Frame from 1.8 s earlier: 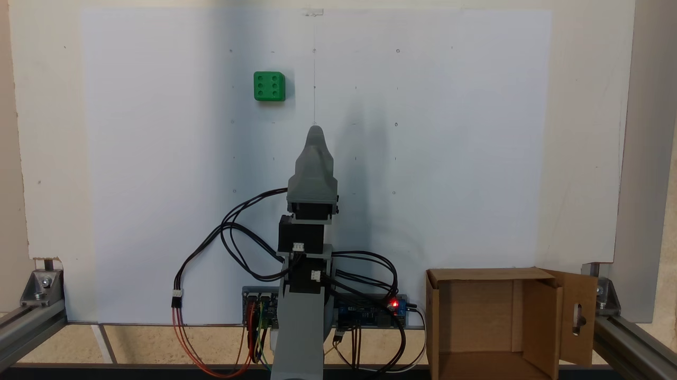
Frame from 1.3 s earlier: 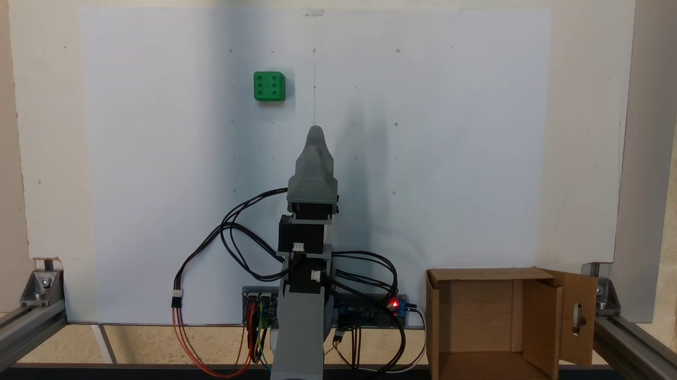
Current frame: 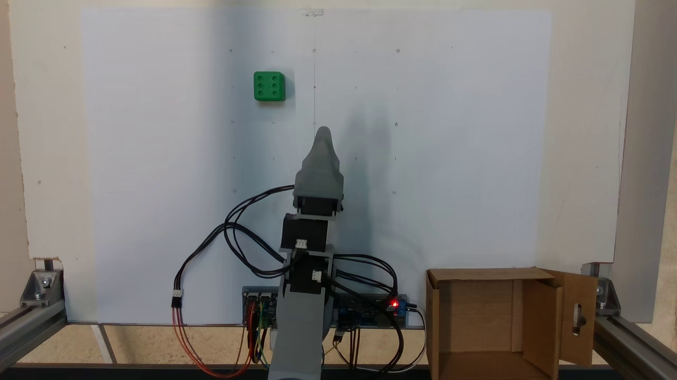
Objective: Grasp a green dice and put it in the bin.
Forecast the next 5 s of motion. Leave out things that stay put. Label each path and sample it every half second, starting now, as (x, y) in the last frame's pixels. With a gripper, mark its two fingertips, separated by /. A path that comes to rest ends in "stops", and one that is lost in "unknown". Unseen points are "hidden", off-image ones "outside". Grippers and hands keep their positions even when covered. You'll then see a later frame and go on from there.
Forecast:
gripper: (315, 172)/(319, 152) (335, 100)/(334, 110) (313, 94)/(314, 128) (265, 65)/(268, 112) (254, 26)/(256, 76) (262, 20)/(262, 68) (250, 21)/(252, 69) (252, 20)/(253, 66) (257, 29)/(258, 73) (260, 32)/(261, 76) (262, 32)/(263, 74)

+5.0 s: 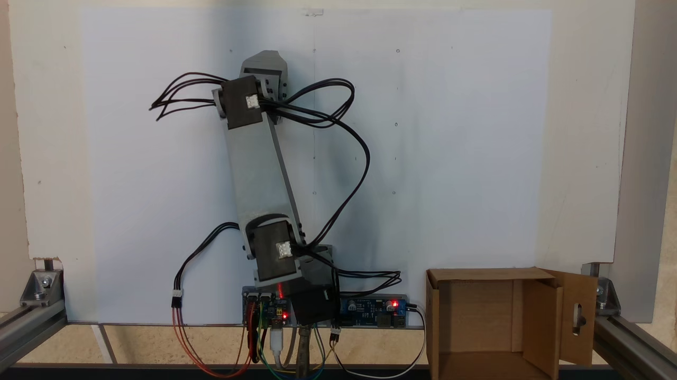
green dice: (270, 87) hidden hidden (376, 168) (435, 241) (485, 308) (493, 314) (490, 296) stops
gripper: (262, 32)/(263, 74) (265, 52)/(265, 73) (264, 59)/(264, 80) (335, 89)/(326, 109) (504, 224)/(484, 233) (555, 338)/(532, 338) (555, 341)/(522, 341) (619, 278)/(564, 279) (408, 67)/(392, 105) (333, 96)/(334, 121) (311, 106)/(318, 113)

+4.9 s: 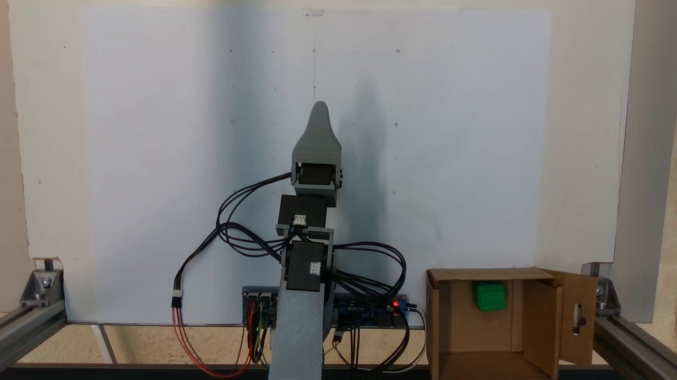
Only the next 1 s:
gripper: (313, 102)/(319, 115) (308, 139)/(316, 127) (303, 207)/(313, 171)

